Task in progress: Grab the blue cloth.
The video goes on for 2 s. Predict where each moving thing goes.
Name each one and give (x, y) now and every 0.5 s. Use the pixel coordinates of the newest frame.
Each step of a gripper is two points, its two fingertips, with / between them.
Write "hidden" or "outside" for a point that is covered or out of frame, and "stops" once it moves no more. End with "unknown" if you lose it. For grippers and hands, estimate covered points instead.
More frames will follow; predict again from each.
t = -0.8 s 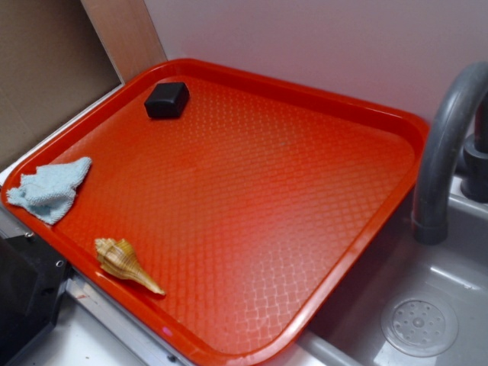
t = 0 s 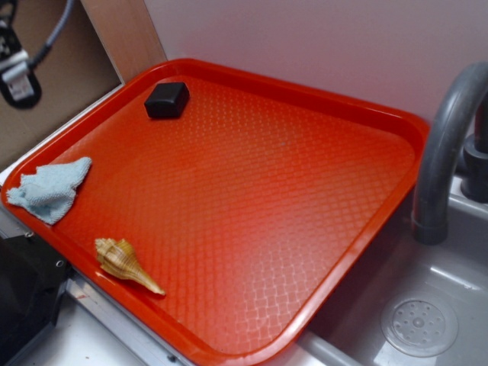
black robot gripper: (26, 103)/(0, 65) (49, 173)/(0, 134) (56, 200)/(4, 160) (59, 214)/(8, 175) (60, 223)/(11, 185)

